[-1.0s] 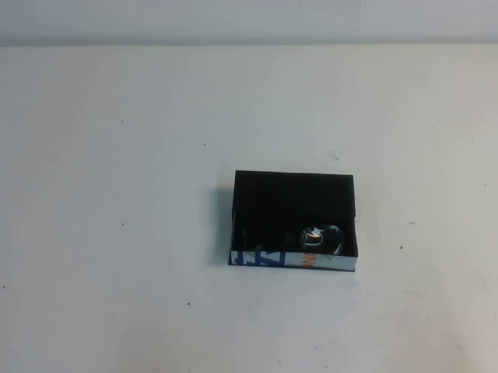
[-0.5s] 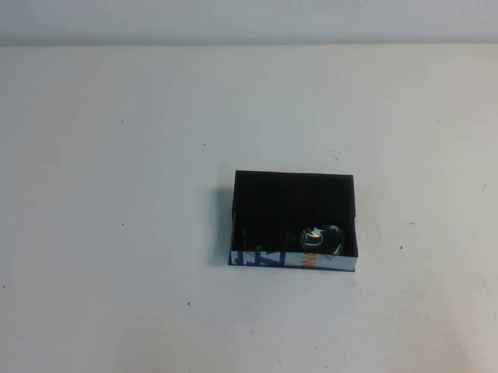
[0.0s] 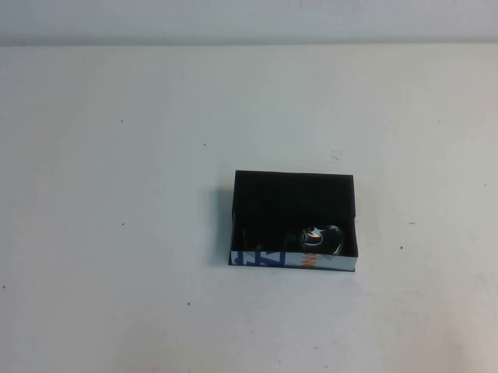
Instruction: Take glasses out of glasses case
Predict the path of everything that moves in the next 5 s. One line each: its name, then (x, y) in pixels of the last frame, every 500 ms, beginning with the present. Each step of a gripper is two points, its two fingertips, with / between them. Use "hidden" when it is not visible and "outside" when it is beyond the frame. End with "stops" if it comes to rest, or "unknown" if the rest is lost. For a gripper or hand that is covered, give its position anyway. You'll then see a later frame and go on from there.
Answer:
black-framed glasses: (293, 240) (293, 240) (293, 240) (294, 244) (295, 249) (295, 249) (295, 249) (295, 248) (295, 247) (295, 247) (302, 235)
robot's right gripper: outside outside outside (482, 133)/(482, 133) (358, 179)/(359, 176) (304, 227)/(305, 197) (294, 239)/(295, 211) (291, 233)/(293, 208) (292, 242)/(294, 218) (290, 236)/(292, 211) (291, 247)/(293, 225)

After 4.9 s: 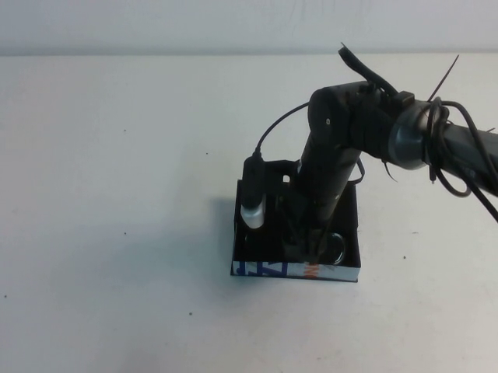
black-framed glasses: (295, 248) (329, 181) (453, 199) (464, 245) (442, 268) (437, 266) stops
robot's right gripper: (292, 248)/(294, 225) (311, 187)/(312, 185) (478, 169)/(480, 169) (493, 227)/(496, 227) (446, 251)/(461, 252) outside outside outside outside stops

